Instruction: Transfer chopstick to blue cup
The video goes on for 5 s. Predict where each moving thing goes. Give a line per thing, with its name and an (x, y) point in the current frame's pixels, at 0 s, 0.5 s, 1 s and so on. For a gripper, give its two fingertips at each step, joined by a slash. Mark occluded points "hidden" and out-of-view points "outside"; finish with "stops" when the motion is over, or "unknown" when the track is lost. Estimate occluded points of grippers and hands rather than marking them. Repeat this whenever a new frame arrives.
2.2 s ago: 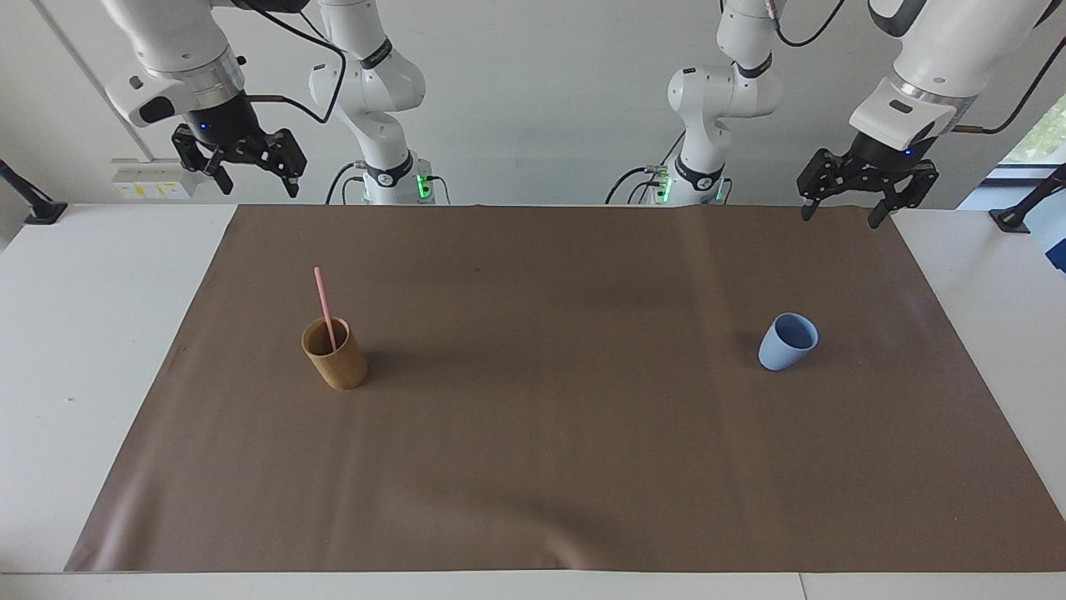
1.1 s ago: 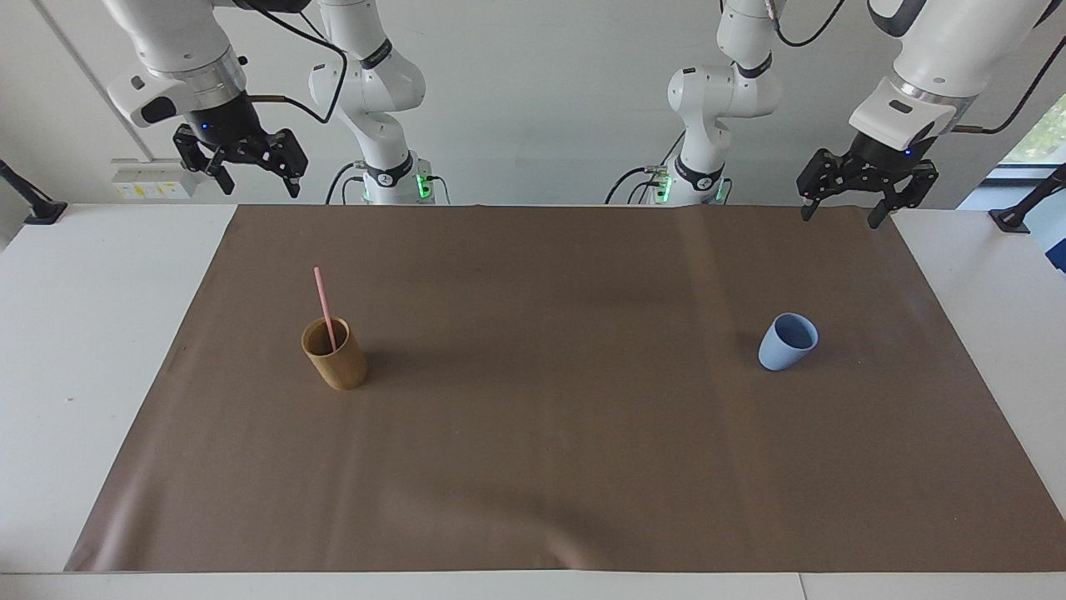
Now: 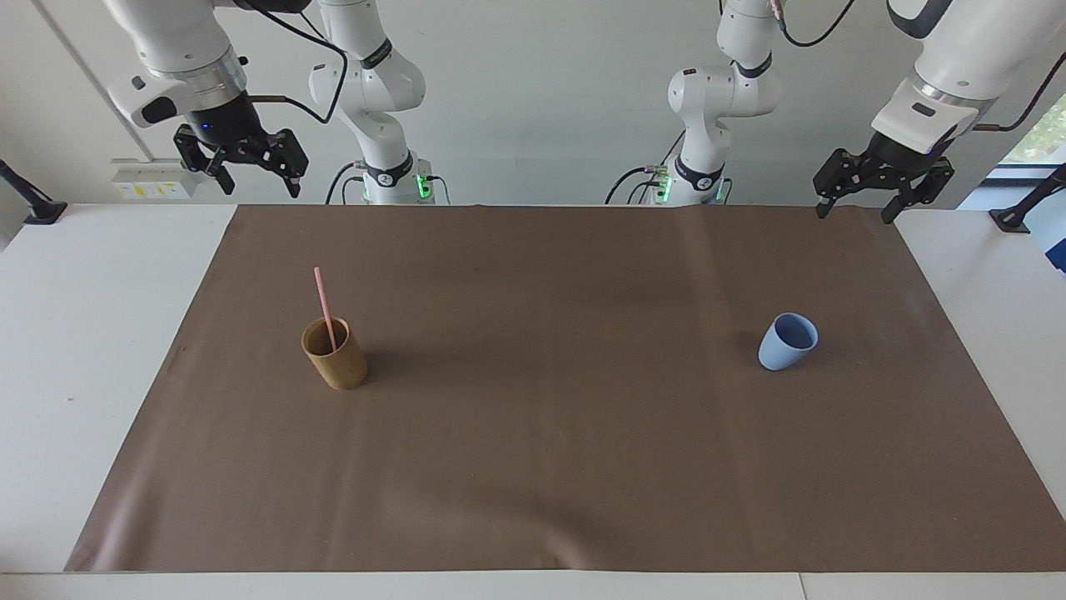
robot's right gripper: (232, 190)/(294, 194) (232, 190)/(293, 194) (232, 190)/(293, 194) (231, 190)/(292, 194) (231, 190)/(292, 194) (231, 190)/(292, 194) (231, 191)/(292, 195) (235, 208)/(296, 211) (267, 252)/(325, 255) (288, 268)/(342, 268) (285, 277)/(335, 275)

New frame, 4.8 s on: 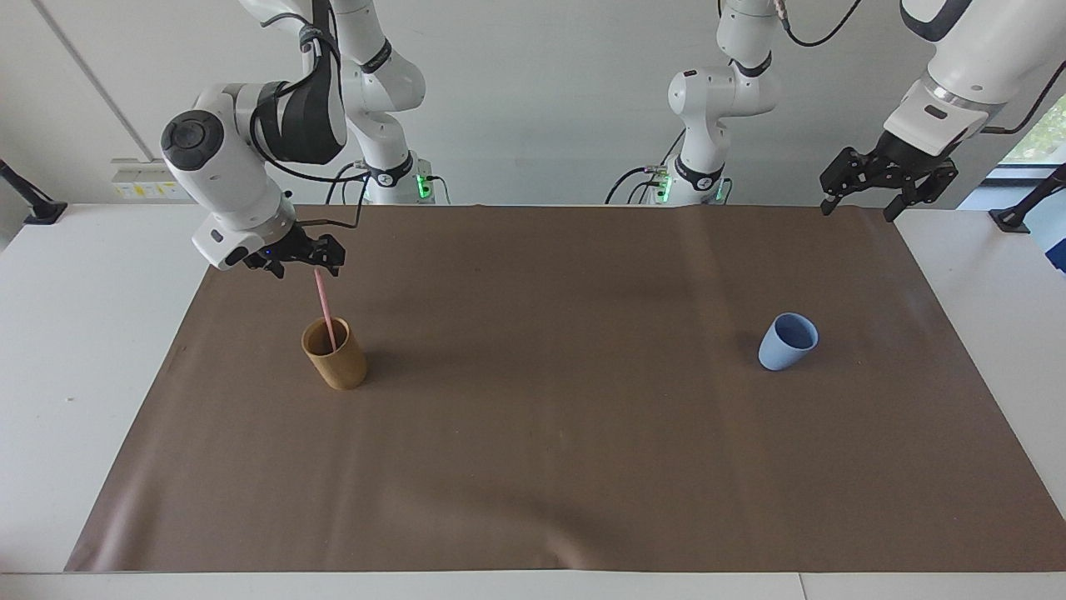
pink chopstick: (328, 325) (328, 325) (328, 325) (325, 325) (323, 322) (319, 302) (316, 249) (347, 212) (408, 227) (429, 246) (470, 245)
robot's right gripper: (284, 274)/(335, 273) (291, 277)/(335, 275) (305, 278)/(334, 276) (319, 278)/(322, 278) (318, 278)/(321, 278) (312, 261)/(315, 260) (301, 189)/(304, 188) (334, 153)/(337, 153) (398, 170)/(402, 170) (418, 190)/(421, 189) (459, 189)/(462, 189)

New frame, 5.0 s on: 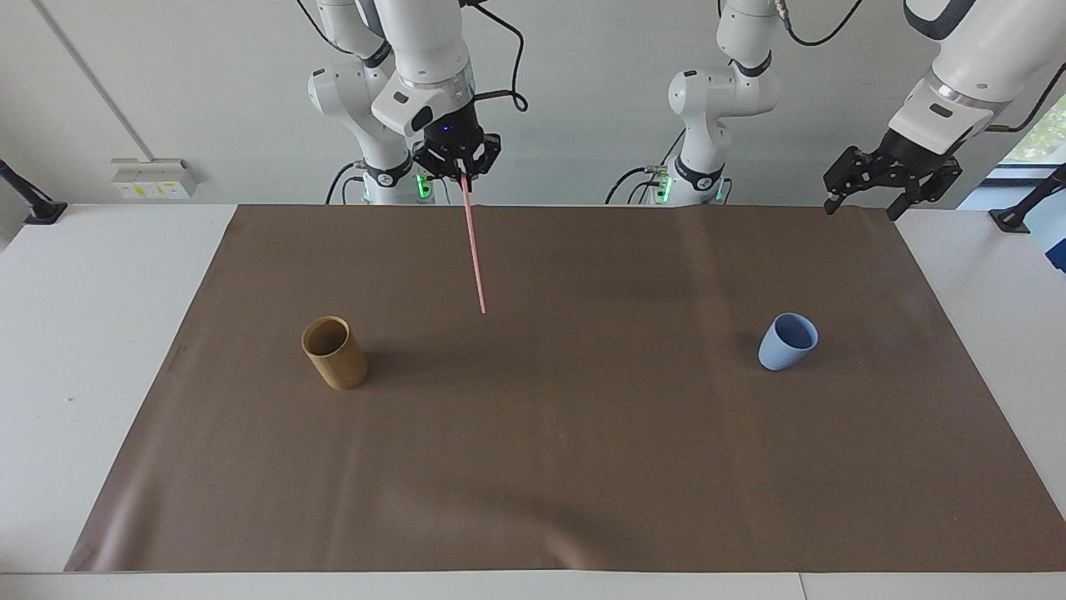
pink chopstick: (473, 245) (501, 245) (513, 245) (513, 245) (513, 245) (513, 245) (513, 245) (513, 245) (513, 245) (512, 245) (504, 244)
blue cup: (786, 342) (786, 342) (786, 342) (786, 342) (786, 342) (786, 342) (786, 342) (785, 340) (756, 327) (617, 314) (563, 307)
robot's left gripper: (834, 210)/(893, 215) (834, 210)/(893, 215) (834, 210)/(893, 215) (824, 204)/(882, 210) (819, 260)/(872, 264) (815, 313)/(863, 317) (801, 340)/(845, 343) (801, 345)/(811, 345) (779, 331)/(781, 331) (623, 316)/(625, 316) (560, 305)/(562, 305)
robot's right gripper: (464, 189)/(467, 189) (506, 192)/(509, 191) stops

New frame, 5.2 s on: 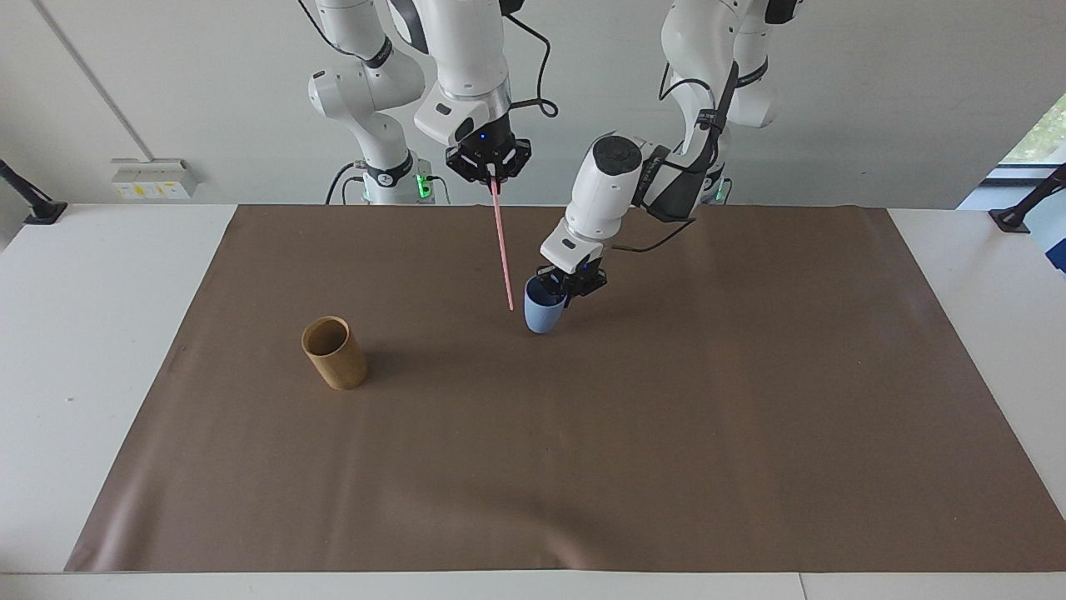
pink chopstick: (501, 243) (501, 239) (516, 231) (528, 234) (533, 248) (536, 265) (539, 281) stops
robot's left gripper: (559, 307)/(563, 307) (543, 304)/(584, 305) (634, 273)/(682, 277) (745, 222)/(801, 229) (830, 207)/(891, 210) (817, 204)/(878, 208) stops
robot's right gripper: (494, 191)/(498, 191) (488, 185)/(491, 184) (496, 180)/(499, 179) (519, 188)/(522, 187) (519, 201)/(522, 200) (518, 219)/(532, 215) (482, 218)/(532, 205) (404, 217)/(462, 212) (335, 183)/(396, 183) (254, 152)/(314, 158) (246, 193)/(307, 197)

